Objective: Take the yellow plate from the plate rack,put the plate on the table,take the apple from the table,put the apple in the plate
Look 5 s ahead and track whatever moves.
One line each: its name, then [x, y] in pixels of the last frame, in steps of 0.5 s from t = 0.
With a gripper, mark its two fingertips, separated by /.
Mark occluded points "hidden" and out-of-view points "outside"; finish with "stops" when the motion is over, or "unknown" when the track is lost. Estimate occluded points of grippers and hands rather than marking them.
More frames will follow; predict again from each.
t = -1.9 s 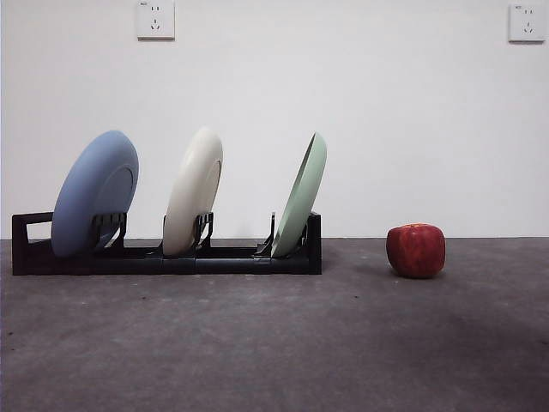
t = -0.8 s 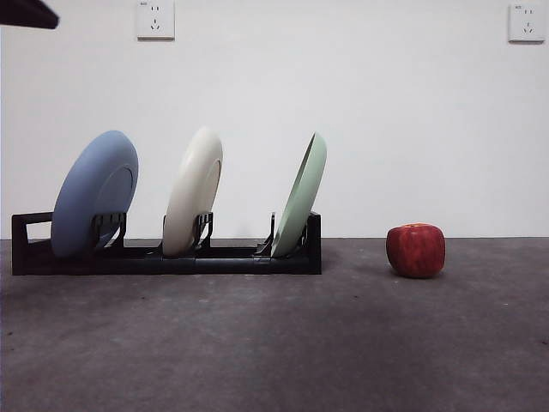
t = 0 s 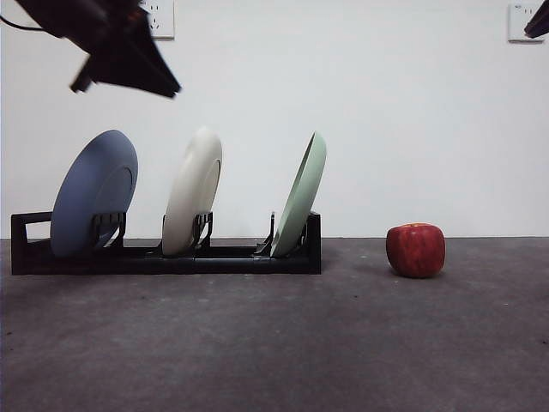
pale yellow plate: [193, 191] [193, 191] [193, 191] [194, 191] [201, 160] [204, 66] [219, 0] [195, 139] [213, 269] [227, 314] [229, 326]
left gripper: [173, 97]/[180, 89] [186, 143]/[222, 124] [188, 164]/[226, 154] [198, 167]/[214, 165] [206, 125]/[215, 126] outside outside [165, 172]/[172, 185] [192, 274]/[197, 296] [213, 282]/[222, 314] outside
right gripper: [524, 31]/[530, 38] [532, 37]/[538, 44] [534, 40]/[541, 47] [537, 42]/[543, 48] [538, 42]/[544, 49] [542, 45]/[547, 52] [546, 47]/[547, 54] [546, 46]/[547, 53] [546, 46]/[547, 53] [528, 37]/[547, 63] [472, 78]/[528, 114]

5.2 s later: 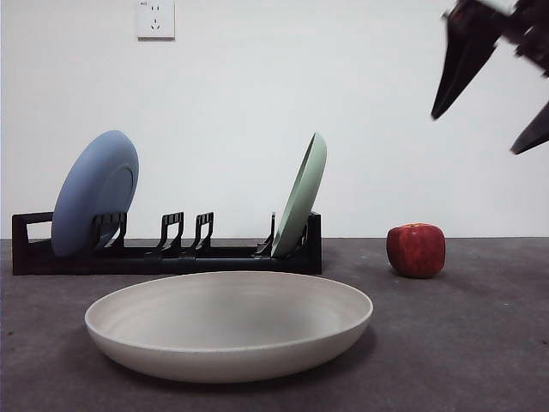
red apple: [416, 251] [416, 251] [417, 251] [418, 218] [325, 128] [209, 187] [215, 275] [211, 291] stops
right gripper: [434, 118]/[513, 152] [392, 205]/[461, 220] [386, 247]/[451, 256] [390, 213]/[449, 223] [287, 116]/[370, 138] [165, 180]/[259, 192] [172, 276]/[262, 270] [172, 287]/[276, 284] [228, 164]/[339, 190] outside outside

